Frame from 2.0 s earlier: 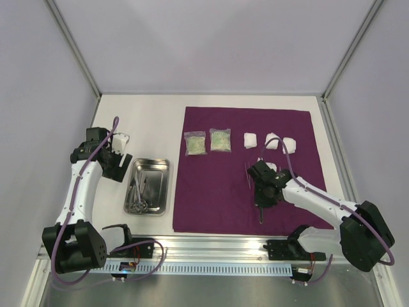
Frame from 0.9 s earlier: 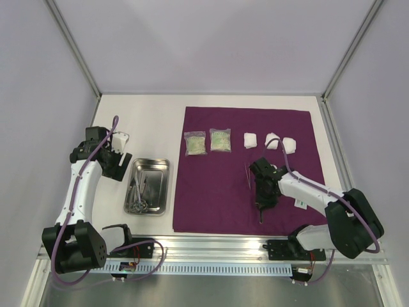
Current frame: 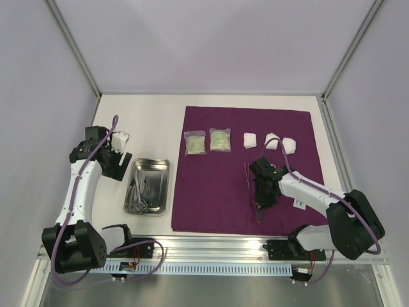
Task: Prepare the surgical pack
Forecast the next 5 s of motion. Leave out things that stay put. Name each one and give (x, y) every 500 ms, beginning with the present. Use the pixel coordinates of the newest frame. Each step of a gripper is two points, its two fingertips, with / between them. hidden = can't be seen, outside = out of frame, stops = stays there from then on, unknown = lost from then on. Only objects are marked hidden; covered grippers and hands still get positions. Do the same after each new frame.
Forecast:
steel scalpel handle: (259, 212) (260, 210) (196, 185) (148, 184) (148, 193) stops
robot's left gripper: (103, 171)/(121, 177) (103, 171)/(121, 177) (103, 171)/(121, 177) (101, 171)/(119, 177) (101, 173)/(120, 179) (101, 173)/(120, 179) (101, 173)/(120, 180) (101, 175)/(120, 181) (117, 176)/(132, 185) (128, 172)/(142, 179) (129, 170)/(143, 177)
robot's right gripper: (259, 207)/(260, 207) (259, 205)/(260, 205) (209, 173)/(210, 173) (148, 181)/(150, 181) (150, 193)/(151, 193) (146, 191)/(150, 191) (159, 171)/(164, 170) (240, 179)/(244, 178) (252, 173)/(253, 173) (248, 171)/(249, 171) (249, 170)/(249, 170)

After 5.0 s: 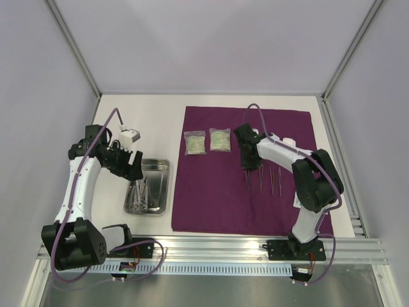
steel tweezers: (248, 176) (248, 176) (224, 165) (165, 174) (154, 185) (153, 194) stops
robot's left gripper: (129, 170)/(143, 177) (128, 170)/(142, 176) (123, 171)/(139, 175) (116, 168)/(134, 172) (115, 169)/(133, 172) (115, 169)/(133, 172) (116, 169)/(134, 172) (115, 170)/(133, 173) stops
robot's right gripper: (248, 170)/(249, 170) (249, 172)/(249, 172) (234, 154)/(234, 154) (164, 160)/(164, 160) (159, 181)/(159, 181) (158, 190)/(158, 190) (156, 190)/(158, 190) (157, 178)/(159, 178) (235, 156)/(239, 156) (262, 174)/(263, 174) (262, 177)/(263, 177)

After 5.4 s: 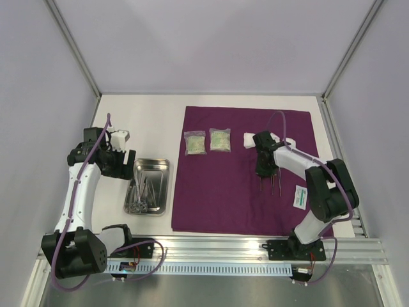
steel tweezers: (261, 177) (231, 172) (182, 171) (160, 191) stops
robot's left gripper: (115, 173)/(133, 176) (115, 173)/(133, 176) (110, 172)/(129, 175) (105, 171)/(125, 174) stops
robot's right gripper: (262, 177)/(262, 177) (253, 164)/(253, 164) (170, 169)/(170, 169) (161, 186)/(161, 186) (160, 190)/(160, 190) (157, 193)/(157, 193) (158, 193)/(158, 193) (158, 191)/(160, 192) (156, 173)/(161, 173) (177, 167)/(181, 166) (264, 173)/(268, 174)

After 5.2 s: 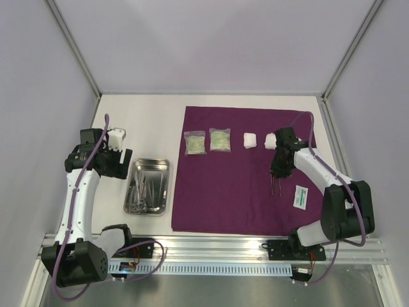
steel tweezers: (272, 180) (272, 180) (271, 179) (232, 165) (163, 173) (157, 189) stops
robot's right gripper: (273, 176)/(276, 177) (275, 179)/(276, 180) (273, 179)/(273, 179) (256, 160)/(256, 160) (161, 167)/(161, 167) (160, 186)/(160, 186) (159, 189)/(159, 189) (158, 187)/(159, 187) (188, 157)/(193, 157) (282, 174)/(284, 175) (281, 177)/(285, 178)

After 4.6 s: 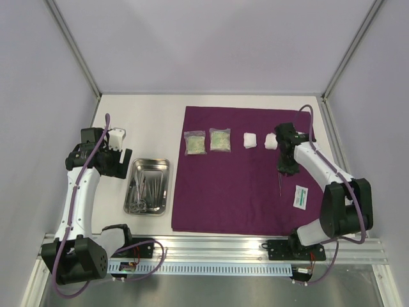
slim steel tweezers: (280, 182) (280, 182) (280, 181) (244, 180) (165, 182) (158, 191) stops
robot's right gripper: (285, 175)/(287, 175) (280, 178)/(285, 178) (281, 180)/(281, 180) (251, 164)/(251, 164) (164, 171)/(164, 171) (158, 185)/(158, 185) (161, 186)/(161, 186) (161, 188)/(163, 189) (158, 184)/(161, 184) (187, 161)/(194, 161) (292, 185)/(304, 193)

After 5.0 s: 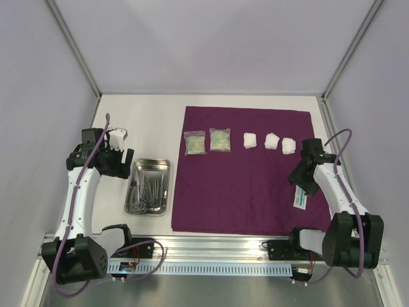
white folded gauze pad: (289, 146) (289, 146) (289, 146) (289, 146) (289, 146) (289, 146) (288, 146) (289, 140) (283, 137) (275, 138) (270, 139)
robot's left gripper: (110, 169)/(129, 173) (111, 169)/(130, 173) (111, 168)/(130, 172) (111, 168)/(130, 172) (111, 168)/(129, 172) (109, 165)/(128, 169) (108, 164)/(127, 168) (110, 157)/(129, 161) (118, 155)/(136, 159) stops
robot's right gripper: (293, 185)/(304, 193) (299, 191)/(311, 202) (292, 189)/(301, 196) (297, 187)/(305, 192) (297, 157)/(305, 161) (290, 143)/(297, 147) (290, 148)/(292, 149) (291, 142)/(291, 142) (276, 133)/(276, 133) (271, 140)/(272, 140) (273, 140)/(273, 140)

